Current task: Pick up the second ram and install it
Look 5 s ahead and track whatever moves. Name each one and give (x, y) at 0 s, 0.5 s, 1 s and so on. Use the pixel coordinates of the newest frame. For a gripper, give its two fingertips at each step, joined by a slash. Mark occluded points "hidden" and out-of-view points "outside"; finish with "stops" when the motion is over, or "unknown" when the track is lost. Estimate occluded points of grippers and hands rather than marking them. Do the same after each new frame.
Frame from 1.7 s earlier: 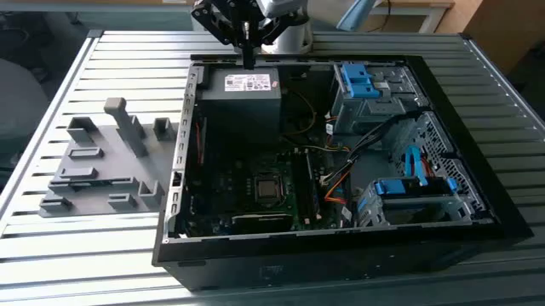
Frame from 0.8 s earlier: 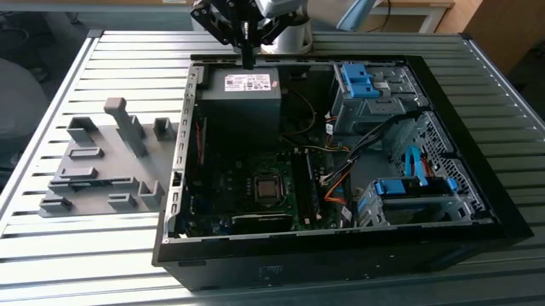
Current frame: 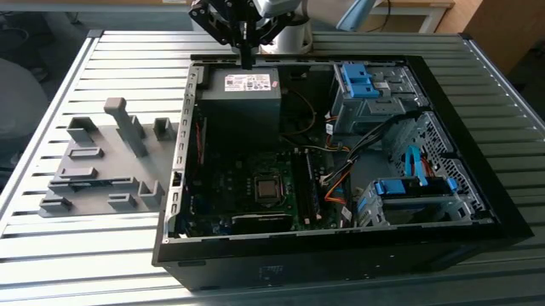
gripper: (248, 68)/(248, 68) (247, 68)/(247, 68) (246, 68)/(246, 68) (246, 68)/(246, 68) (244, 69)/(243, 69) (239, 69)/(239, 69) (236, 69)/(236, 69) (234, 69)/(233, 69) (232, 70)/(231, 70) stops

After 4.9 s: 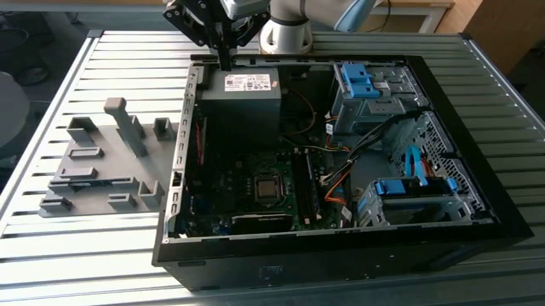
gripper: (228, 70)/(228, 70) (227, 70)/(227, 70) (226, 70)/(226, 70) (226, 70)/(225, 70) (225, 70)/(225, 70) (224, 70)/(224, 70) (223, 70)/(223, 70) (220, 70)/(220, 70) (217, 70)/(217, 70) (214, 70)/(214, 70) (212, 70)/(211, 70)

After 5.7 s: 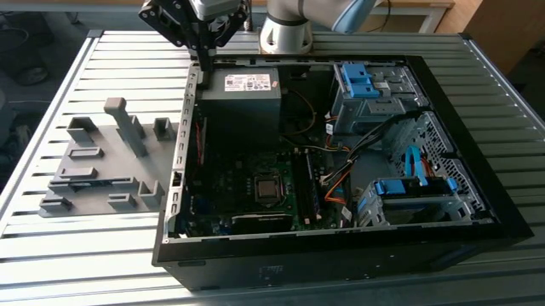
gripper: (209, 70)/(209, 70) (207, 70)/(207, 70) (205, 70)/(205, 70) (204, 70)/(203, 70) (202, 71)/(202, 71) (201, 71)/(200, 71) (199, 71)/(199, 71) (198, 71)/(197, 71) stops

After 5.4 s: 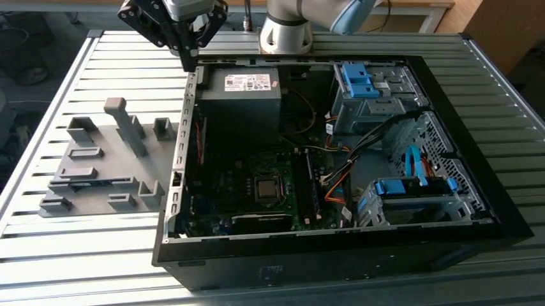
gripper: (193, 71)/(192, 71) (192, 71)/(191, 71) (190, 71)/(190, 71) (189, 71)/(188, 71) (187, 71)/(187, 71) (186, 71)/(186, 71) (185, 71)/(185, 71) (184, 71)/(183, 71) (182, 71)/(182, 71) stops

